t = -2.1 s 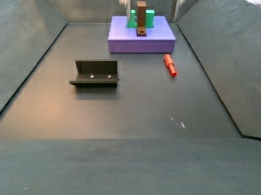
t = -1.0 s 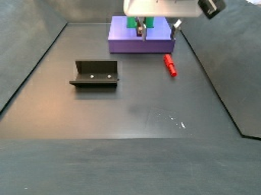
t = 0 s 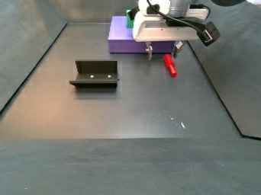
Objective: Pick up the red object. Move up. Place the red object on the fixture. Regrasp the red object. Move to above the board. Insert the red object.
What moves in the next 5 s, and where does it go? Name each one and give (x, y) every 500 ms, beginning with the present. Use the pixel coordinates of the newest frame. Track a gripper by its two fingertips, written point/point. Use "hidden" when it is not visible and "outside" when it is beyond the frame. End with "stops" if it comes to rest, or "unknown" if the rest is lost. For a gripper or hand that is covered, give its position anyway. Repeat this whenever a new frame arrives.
red peg: (170, 65) (170, 65) (170, 65) (170, 65) (172, 65) (172, 64) (173, 64) (175, 62) (177, 52) (169, 47) (152, 48)
gripper: (149, 57)/(173, 57) (150, 58)/(173, 57) (152, 59)/(176, 58) (154, 60)/(178, 59) (160, 60)/(174, 59) (163, 59)/(173, 58) (163, 59)/(173, 58) (164, 60)/(174, 59) (166, 47)/(178, 46) (157, 42)/(169, 42) (143, 41)/(156, 41)

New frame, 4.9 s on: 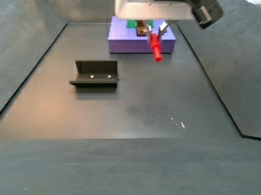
red peg: (156, 47) (139, 50) (122, 53) (106, 56) (96, 60) (97, 63) (94, 63) (92, 63) stops
gripper: (146, 40)/(159, 40) (131, 42)/(144, 43) (115, 42)/(129, 44) (100, 42)/(114, 45) (90, 44)/(103, 47) (91, 51)/(104, 54) (86, 52)/(99, 54) (74, 46)/(104, 51) (70, 36)/(102, 43) (68, 38)/(100, 45) (67, 40)/(100, 45)

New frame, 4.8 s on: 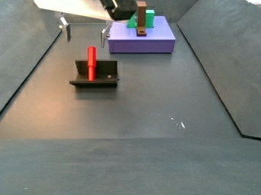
gripper: (67, 39)/(100, 45) (69, 38)/(101, 43) (68, 35)/(100, 40) (69, 39)/(100, 44) (71, 46)/(101, 51) (73, 50)/(102, 55) (77, 54)/(106, 58) (77, 53)/(106, 58) (85, 54)/(99, 56) (87, 51)/(101, 53) (86, 51)/(100, 53)

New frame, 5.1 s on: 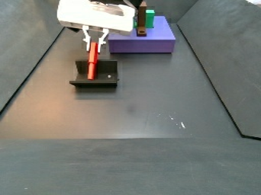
red peg: (93, 60) (86, 31) hidden hidden hidden hidden (144, 0) (143, 4) (141, 12) (140, 16) (141, 19)
gripper: (86, 51)/(99, 53) (82, 34)/(96, 36) outside outside outside outside outside outside (134, 3)/(145, 4) (134, 7)/(145, 7) (136, 7)/(148, 7)

